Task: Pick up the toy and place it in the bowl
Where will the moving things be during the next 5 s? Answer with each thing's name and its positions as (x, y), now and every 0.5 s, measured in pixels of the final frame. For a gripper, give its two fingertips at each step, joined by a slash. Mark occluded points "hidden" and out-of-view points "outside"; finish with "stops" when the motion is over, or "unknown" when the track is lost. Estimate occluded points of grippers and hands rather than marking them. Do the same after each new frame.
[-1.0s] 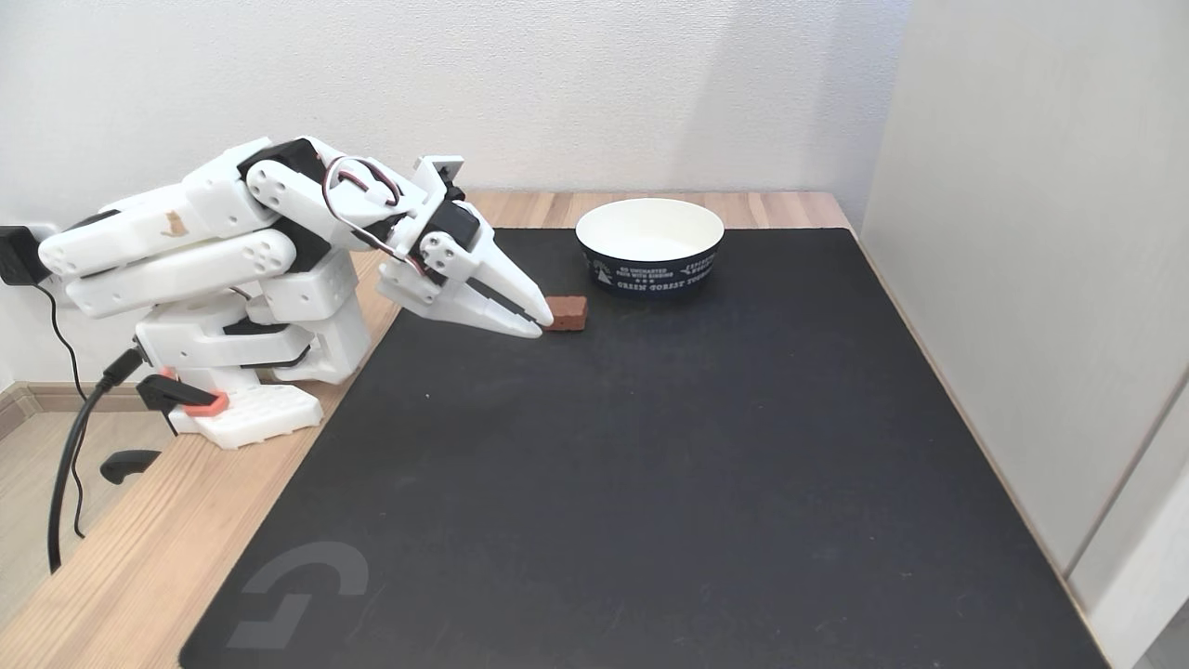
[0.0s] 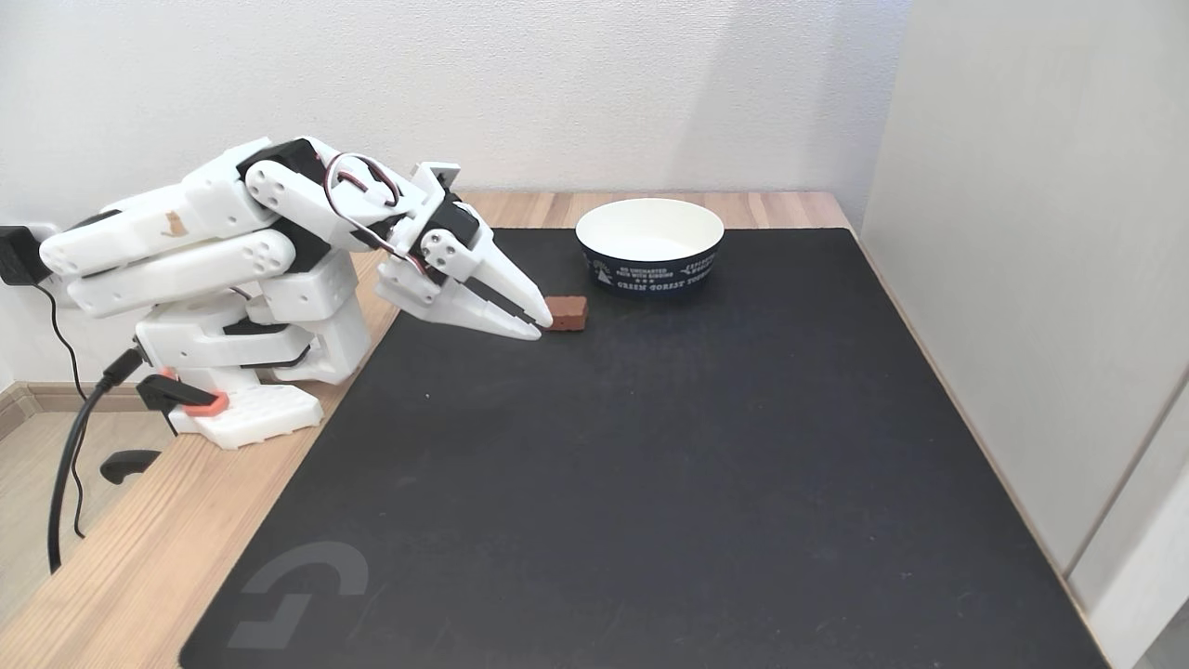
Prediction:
gripper: (539, 334)/(539, 334) (540, 332)/(542, 331) (535, 326)/(600, 245) (491, 310)/(593, 280) (491, 253)/(594, 268) (483, 299)/(575, 339) (508, 301)/(599, 330) (528, 300)/(619, 322) (521, 316)/(611, 337) (520, 325)/(594, 342) (520, 327)/(574, 339)

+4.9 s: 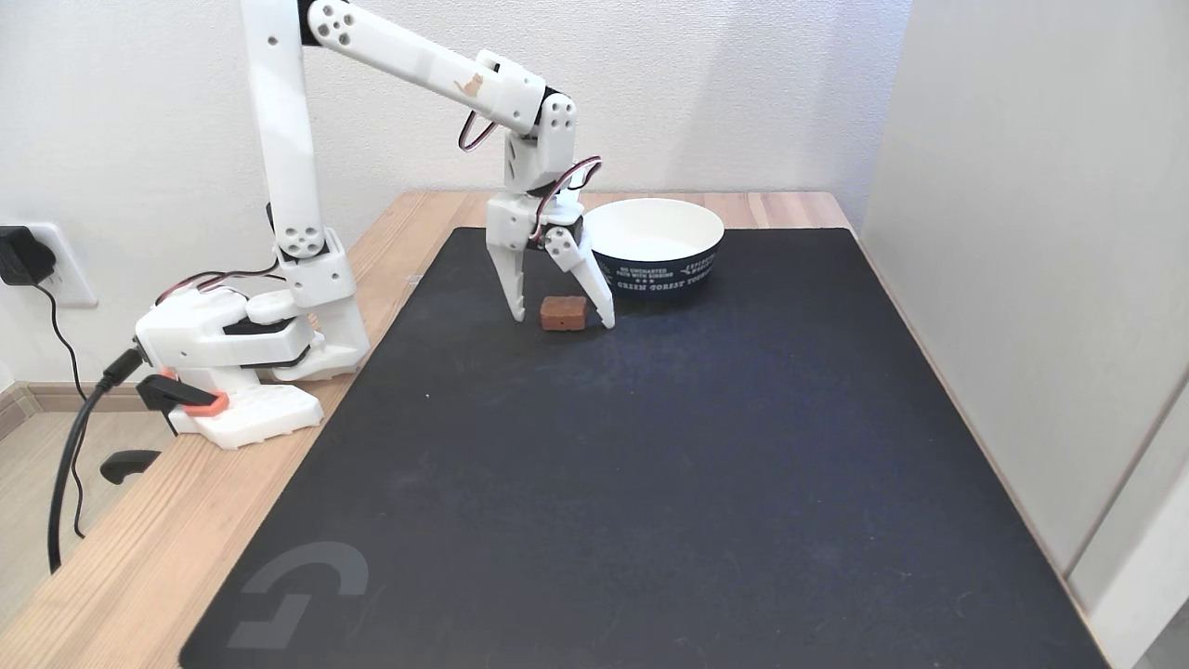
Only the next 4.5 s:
small brown block: (563, 314) (563, 314) (562, 313) (576, 301) (614, 271) (652, 242) (667, 243) (676, 251) stops
gripper: (520, 327)/(574, 339) (528, 326)/(566, 334) (528, 326)/(542, 329) (550, 302)/(562, 304) (596, 190)/(608, 188) (643, 230)/(657, 226) (654, 177)/(669, 171) (590, 216)/(591, 215) (545, 324)/(545, 323) (535, 334)/(535, 334)

